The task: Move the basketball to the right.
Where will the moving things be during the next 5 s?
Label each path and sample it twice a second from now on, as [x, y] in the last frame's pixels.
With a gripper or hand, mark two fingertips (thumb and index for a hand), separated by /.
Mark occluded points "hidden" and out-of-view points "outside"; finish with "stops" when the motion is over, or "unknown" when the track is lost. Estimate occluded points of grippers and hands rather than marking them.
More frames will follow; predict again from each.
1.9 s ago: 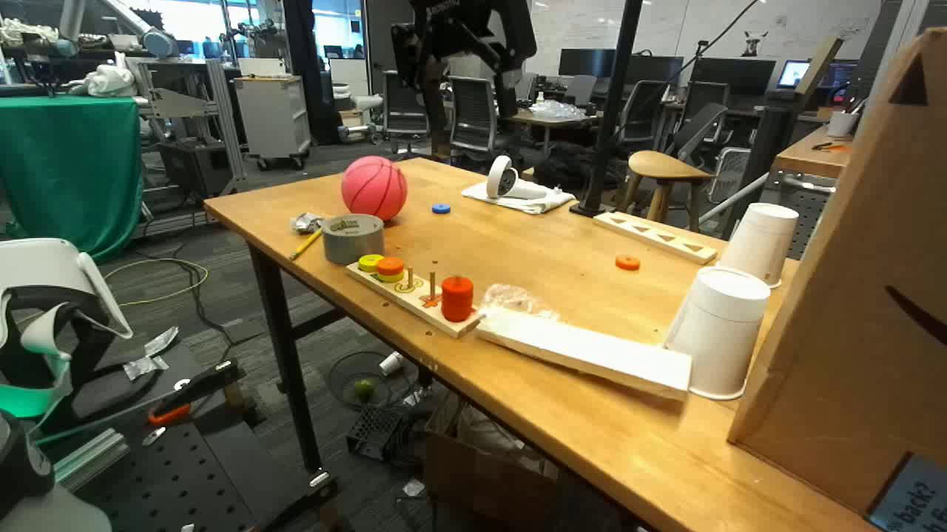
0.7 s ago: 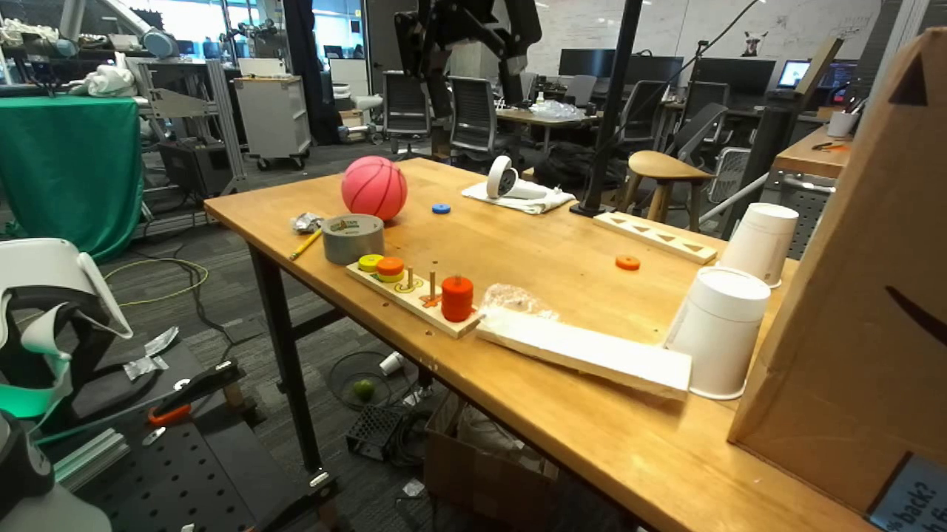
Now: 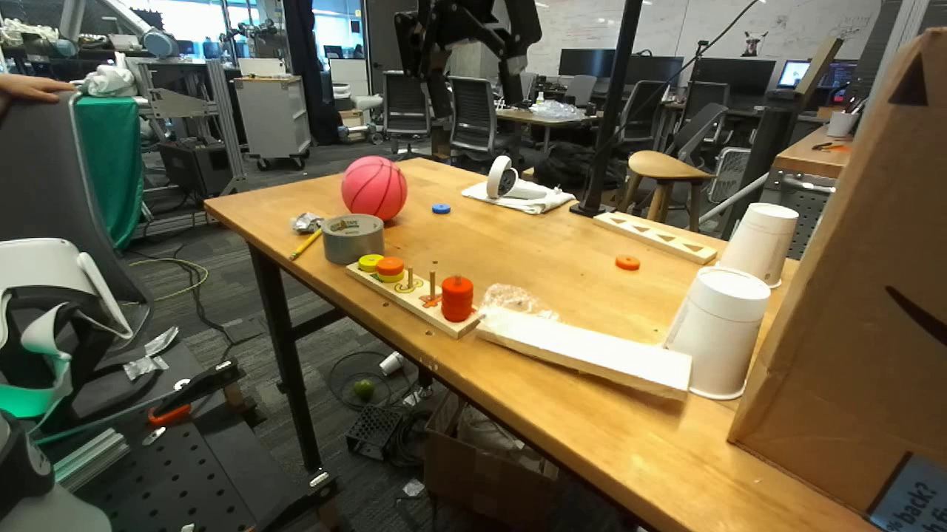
pink basketball: [374, 189] [374, 189] [374, 189] [374, 189] [374, 189] [379, 191] [405, 198] [430, 205] [452, 215] [469, 229] [485, 243]
hand on the right: [58, 99]/[75, 87] [59, 61]/[85, 60] [12, 15]/[3, 4] [14, 17]/[5, 5] [16, 19]/[6, 5] stops
gripper: [514, 104]/[447, 118] [511, 108]/[445, 121] [424, 101]/[376, 104] [329, 90]/[293, 88] [300, 103]/[258, 99] [301, 149]/[257, 143] [324, 171]/[282, 162] [426, 131]/[381, 138] [432, 25]/[385, 54] [418, 107]/[366, 127] [392, 151]/[335, 159]

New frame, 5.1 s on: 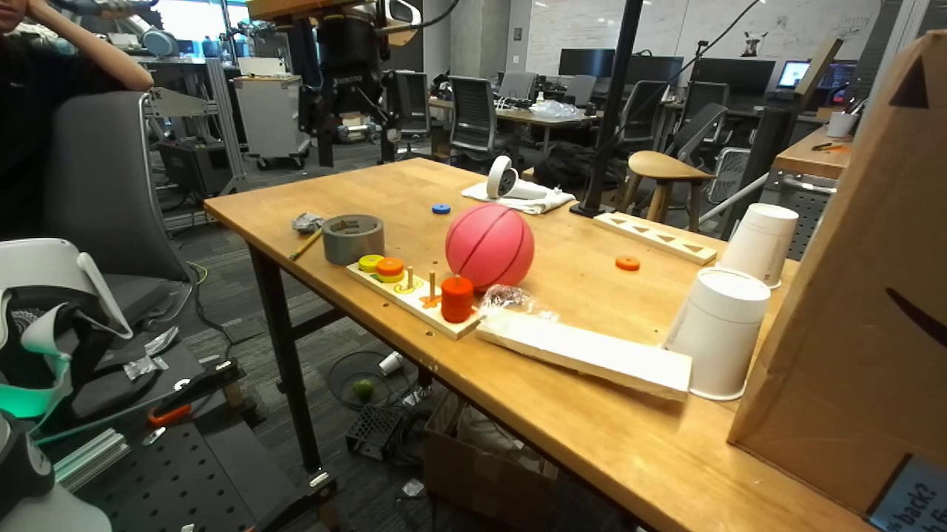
pink basketball: [490, 247] [447, 242] [453, 231] [462, 234] [466, 239] [469, 243] [470, 247] [462, 247] [470, 248] [488, 253] [545, 241]
gripper: [388, 162]/[331, 167] [390, 220]/[332, 212] [364, 237]/[308, 214] [367, 205]/[312, 181] [371, 225]/[315, 201] [461, 167]/[399, 166] [466, 72]/[409, 89] [411, 145]/[351, 146] [384, 221]/[326, 210] [449, 250]/[386, 243] [551, 123]/[485, 141]

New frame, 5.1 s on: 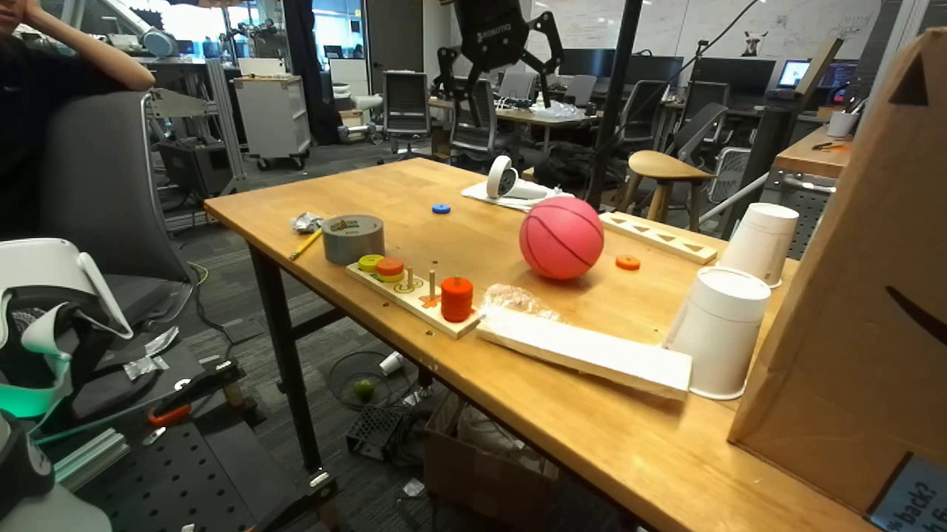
pink basketball: [561, 238] [571, 214] [570, 205] [570, 198] [565, 210] [543, 208] [527, 195] [536, 199] [546, 202] [568, 211] [591, 215]
hand on the left: outside outside outside [5, 172]/[34, 170] [16, 189]/[71, 188] [22, 188]/[72, 185] [64, 211]/[109, 198] [62, 214]/[112, 214] [61, 216]/[114, 231] outside outside
hand on the right: [22, 15]/[12, 3] [18, 15]/[8, 3] [22, 15]/[11, 3] [28, 15]/[16, 3] [36, 32]/[34, 20] [16, 94]/[32, 85] outside outside outside outside [7, 133]/[22, 121]
gripper: [545, 108]/[482, 127] [485, 136]/[427, 146] [446, 135]/[394, 145] [425, 151]/[379, 161] [441, 163]/[400, 174] [461, 166]/[429, 179] [473, 163]/[450, 178] [492, 164]/[472, 181] [520, 165]/[500, 181] [587, 160]/[561, 177] [679, 66]/[656, 90]

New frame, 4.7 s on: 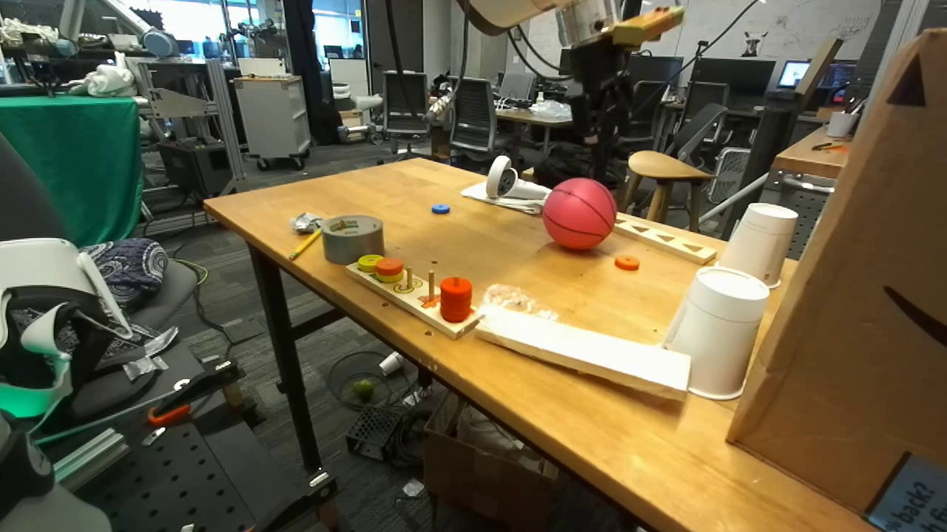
pink basketball: [579, 214] [597, 216] [583, 205] [568, 193] [573, 192] [585, 199] [583, 197] [580, 195] [577, 192] [583, 195] [589, 198]
hand on the left: outside outside outside [0, 177]/[16, 179] [3, 185]/[34, 183] [6, 203]/[59, 189] [9, 211]/[65, 199] [12, 218]/[69, 209] [15, 225]/[74, 219] outside outside
hand on the right: outside [7, 133]/[22, 121] [8, 131]/[24, 120] [9, 129]/[25, 120] [9, 139]/[30, 132] [31, 142]/[57, 137] [26, 143]/[48, 136] [19, 145]/[36, 135] [12, 146]/[24, 133] stops
gripper: [625, 138]/[600, 157] [659, 59]/[632, 83] [550, 107]/[509, 119] [500, 144]/[455, 144] [472, 158]/[428, 154] [463, 156]/[423, 157] [492, 158]/[458, 169] [523, 168]/[492, 183] [549, 150]/[519, 169] [571, 163]/[537, 181] [584, 177]/[547, 194]

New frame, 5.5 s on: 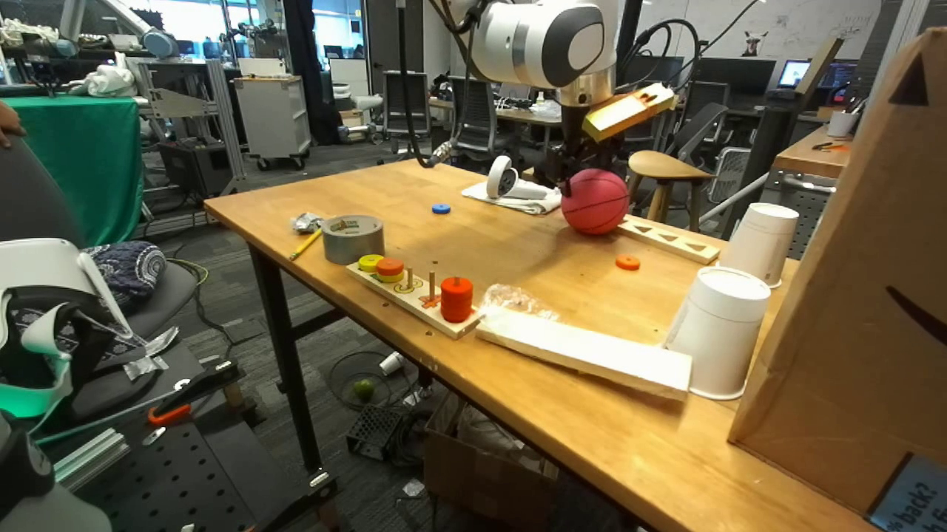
pink basketball: [595, 201] [623, 207] [630, 209] [630, 210] [630, 210] [630, 210] [630, 210] [640, 214] [683, 237] [694, 266] [683, 273]
hand on the left: outside outside outside outside [0, 192]/[10, 193] [2, 211]/[27, 210] outside outside outside outside outside
hand on the right: [9, 146]/[24, 133] [9, 146]/[24, 133] [9, 146]/[24, 133] [9, 146]/[24, 133] [11, 146]/[25, 133] [12, 148]/[25, 134] [9, 148]/[23, 134] [7, 145]/[22, 133] [13, 114]/[37, 108] outside outside
gripper: [604, 178]/[567, 197] [656, 175]/[622, 202] [670, 175]/[639, 204] [647, 118]/[615, 149] [577, 124]/[539, 145] [561, 149]/[523, 166] [565, 167]/[530, 186] [605, 188]/[569, 210] [753, 157]/[700, 195] [765, 36]/[706, 96] [652, 53]/[600, 104]

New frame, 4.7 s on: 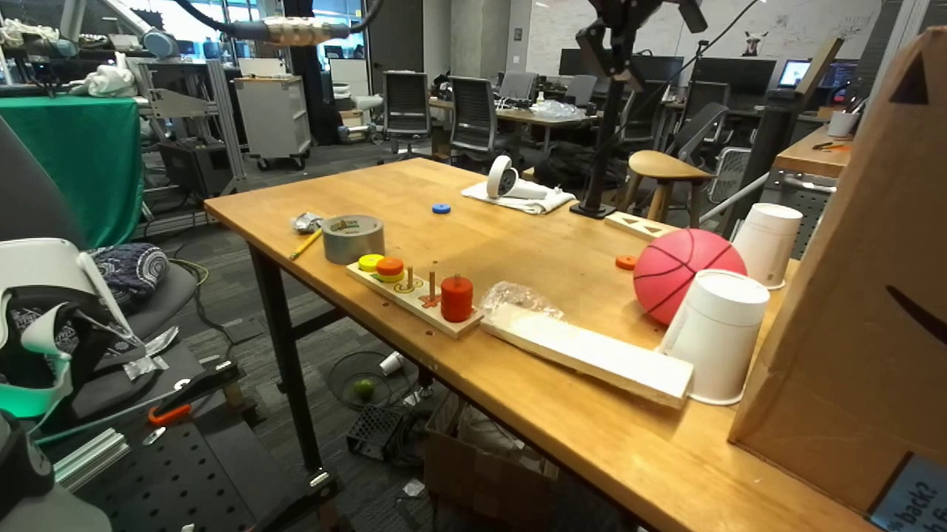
pink basketball: [690, 279] [680, 269] [703, 270] [704, 273] [685, 272] [695, 273] [698, 273] [693, 272] [723, 277] [702, 264] [676, 251]
gripper: [697, 33]/[644, 89] [621, 99]/[568, 141] [568, 178]/[509, 202] [576, 213]/[516, 232] [591, 239]/[534, 256] [583, 243]/[541, 261] [574, 244]/[546, 261] [602, 248]/[583, 266] [681, 253]/[671, 271] [714, 211]/[701, 231] [683, 174]/[655, 195]

